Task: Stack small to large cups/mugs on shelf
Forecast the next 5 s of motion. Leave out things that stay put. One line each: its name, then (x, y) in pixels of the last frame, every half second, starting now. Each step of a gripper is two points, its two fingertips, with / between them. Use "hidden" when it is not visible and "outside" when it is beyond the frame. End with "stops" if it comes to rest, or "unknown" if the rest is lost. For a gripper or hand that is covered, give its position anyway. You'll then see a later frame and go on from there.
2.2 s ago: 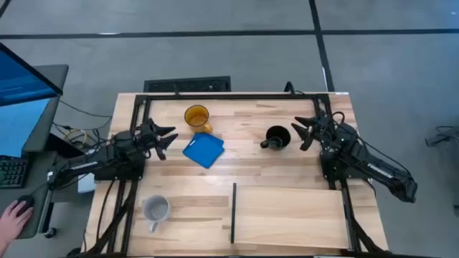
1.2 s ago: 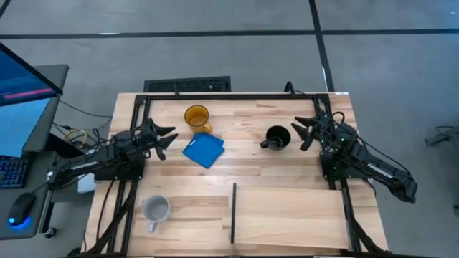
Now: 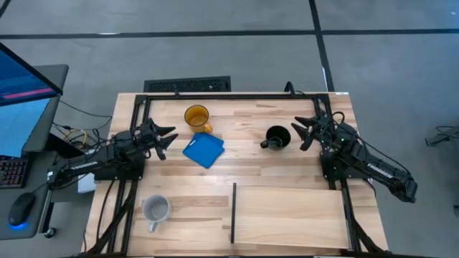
robot's right gripper: (291, 124)/(295, 118) (291, 124)/(295, 118) (291, 124)/(295, 118) (291, 123)/(294, 118) (292, 123)/(294, 119) (291, 124)/(293, 120) (291, 126)/(292, 122) (296, 130)/(296, 125) (286, 137)/(287, 131) (274, 138)/(278, 137) (268, 143)/(273, 144)

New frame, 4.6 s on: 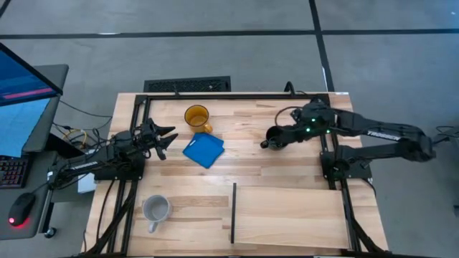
robot's right gripper: (274, 141)/(279, 140) (266, 142)/(270, 143) (267, 139)/(271, 139) (283, 137)/(289, 136) (287, 135)/(293, 134) (284, 136)/(289, 134) (283, 134)/(287, 132) stops

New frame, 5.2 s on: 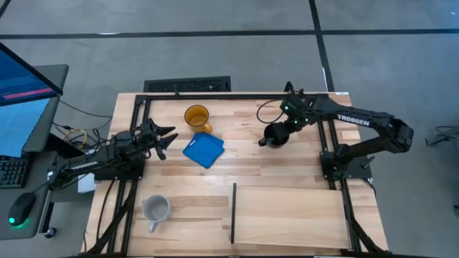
black mug: (275, 135) (278, 142) (282, 148) (299, 176) (313, 201) (321, 221) (321, 223) (324, 220) stops
robot's right gripper: (284, 129)/(284, 129) (282, 127)/(282, 126) (288, 136)/(288, 136) (304, 166)/(304, 166) (319, 188)/(319, 188) (324, 207)/(324, 207) (322, 207)/(322, 206) (325, 203)/(325, 203) stops

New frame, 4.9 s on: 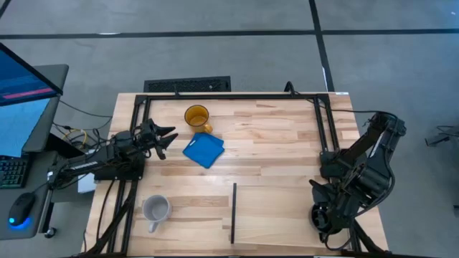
robot's right gripper: (325, 204)/(324, 200) (325, 205)/(324, 199) (325, 207)/(323, 198) (326, 208)/(323, 197) (326, 208)/(323, 197) (327, 210)/(324, 199) (316, 201)/(312, 191) (298, 172)/(293, 161) (280, 141)/(277, 130) (281, 121)/(277, 111) (279, 112)/(274, 104)

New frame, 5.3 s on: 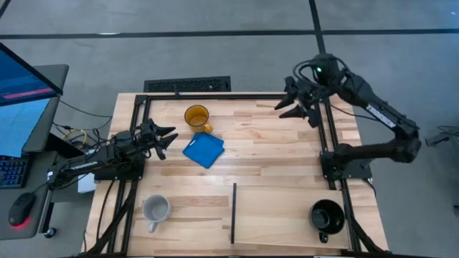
robot's left gripper: (176, 128)/(178, 134) (176, 128)/(178, 134) (176, 128)/(178, 134) (170, 123)/(171, 129) (170, 132)/(170, 137) (171, 143)/(171, 148) (167, 161)/(166, 166) (160, 180)/(159, 185) (156, 190)/(156, 195) (157, 192)/(157, 198) (156, 194)/(156, 199)
robot's right gripper: (280, 117)/(276, 109) (285, 126)/(282, 118) (287, 129)/(285, 121) (287, 127)/(285, 119) stops

